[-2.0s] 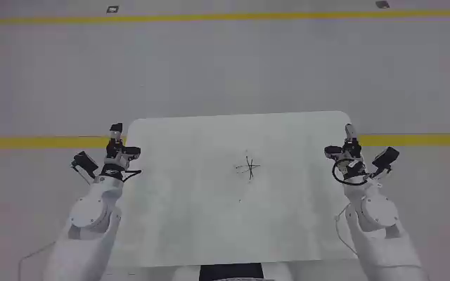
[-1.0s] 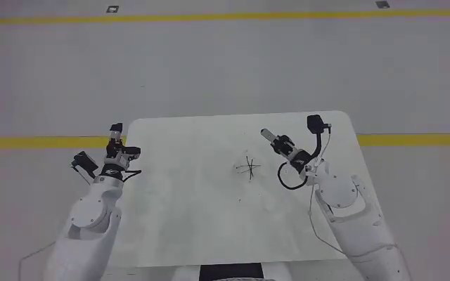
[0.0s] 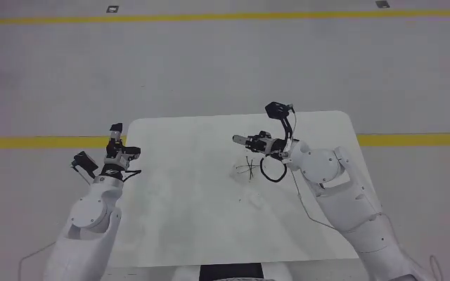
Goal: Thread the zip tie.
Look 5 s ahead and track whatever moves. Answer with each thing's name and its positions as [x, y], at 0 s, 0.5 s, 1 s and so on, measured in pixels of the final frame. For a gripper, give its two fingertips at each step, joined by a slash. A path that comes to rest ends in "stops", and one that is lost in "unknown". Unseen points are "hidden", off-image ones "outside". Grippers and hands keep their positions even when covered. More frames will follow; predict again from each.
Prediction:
robot's right gripper: [232, 138]/[259, 139] [221, 148]/[253, 142] [221, 154]/[254, 147] [223, 156]/[257, 149] [225, 169]/[259, 156] [226, 172]/[259, 160] [225, 175]/[259, 163] [227, 174]/[260, 162] [236, 172]/[253, 166] [239, 172]/[251, 168] [241, 171]/[252, 167]

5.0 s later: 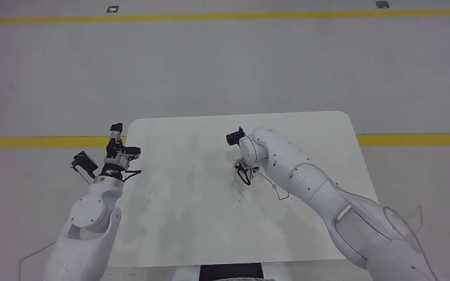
black zip tie: [250, 167] [250, 167] [250, 167] [250, 167] [249, 167] [248, 167] [247, 167] [246, 165] [246, 163] [239, 158] [230, 154]
robot's right gripper: [241, 171]/[252, 167] [241, 171]/[252, 167] [245, 169]/[246, 168] [241, 170]/[250, 168] [242, 171]/[249, 169] [246, 167]/[246, 167] [245, 168]/[245, 168] [245, 168]/[246, 168] [248, 163]/[249, 163] [247, 160]/[247, 160] [232, 158]/[232, 158]

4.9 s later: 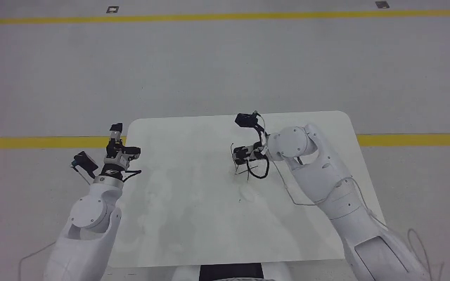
black zip tie: [232, 155] [223, 152] [214, 150] [214, 150] [213, 151] [212, 149] [211, 150] [210, 151] stops
robot's left gripper: [134, 149]/[118, 125] [137, 149]/[121, 125] [155, 154]/[141, 130] [182, 171]/[168, 143] [192, 176]/[174, 144] [200, 186]/[179, 151] [207, 184]/[183, 149] [209, 181]/[184, 147] [209, 180]/[183, 147] [207, 169]/[197, 156] [211, 173]/[201, 158]
robot's right gripper: [232, 157]/[233, 157] [226, 154]/[227, 154] [214, 152]/[215, 152] [214, 151]/[214, 151] [213, 152]/[213, 152] [211, 149]/[211, 149] [209, 149]/[210, 149] [209, 151]/[209, 151] stops

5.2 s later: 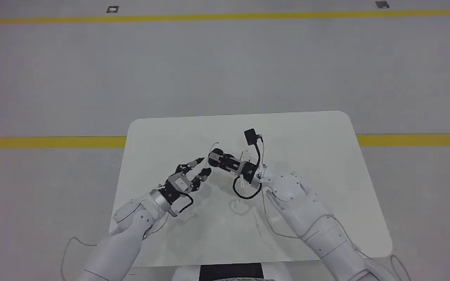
black zip tie: [209, 154] [209, 154] [209, 155] [209, 155] [209, 155] [207, 157] [204, 162] [200, 166] [197, 168] [196, 174] [196, 179]
robot's left gripper: [210, 170]/[202, 158] [209, 168]/[202, 159] [210, 168]/[204, 160] [206, 163]/[205, 162] [203, 161]/[203, 161] [199, 162]/[199, 161] [199, 164]/[199, 164] [190, 168]/[190, 168] [193, 177]/[193, 177] [188, 179]/[188, 179] [188, 179]/[188, 179]
robot's right gripper: [209, 154]/[209, 154] [209, 154]/[209, 155] [208, 155]/[208, 155] [209, 155]/[209, 155] [207, 154]/[211, 157] [227, 149]/[222, 165] [230, 148]/[221, 168] [234, 147]/[222, 179] [231, 154]/[220, 186] [225, 166]/[218, 197] [219, 167]/[213, 195]

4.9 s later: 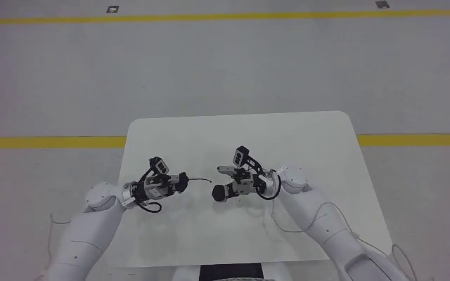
robot's left gripper: [188, 179]/[188, 179] [188, 179]/[188, 179] [188, 179]/[188, 179] [188, 179]/[188, 179] [193, 187]/[183, 170] [193, 191]/[177, 165] [198, 198]/[184, 175] [205, 198]/[190, 175] [206, 197]/[190, 175] [208, 200]/[193, 178] [207, 201]/[191, 179]
robot's right gripper: [220, 166]/[213, 195] [211, 177]/[209, 186] [209, 178]/[209, 182] [209, 178]/[209, 178] [212, 177]/[212, 178] [212, 178]/[211, 178] [211, 178]/[211, 178] [207, 182]/[207, 182] stops

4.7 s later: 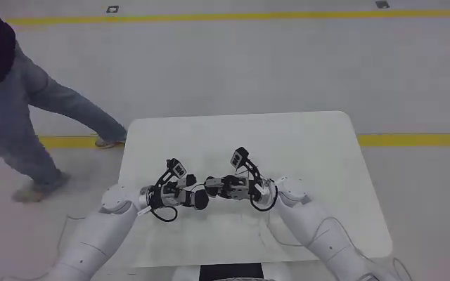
black zip tie: [198, 185] [199, 187] [201, 188] [202, 189] [203, 192] [203, 194] [203, 194] [199, 188] [191, 172] [182, 156] [181, 152]
robot's left gripper: [208, 201]/[193, 178] [207, 202]/[192, 179] [206, 200]/[190, 177] [206, 193]/[203, 187] [206, 194]/[204, 190] [205, 194]/[204, 193] [205, 194]/[205, 194] [202, 192]/[202, 192] [197, 188]/[197, 188] [183, 151]/[182, 151] [183, 151]/[182, 151]
robot's right gripper: [204, 183]/[204, 184] [206, 182]/[205, 182] [202, 186]/[202, 187] [205, 187]/[205, 187] [207, 192]/[207, 193] [206, 194]/[206, 194] [206, 194]/[206, 194] [214, 179]/[215, 195] [225, 172]/[223, 194] [225, 172]/[223, 194] [220, 170]/[232, 183]

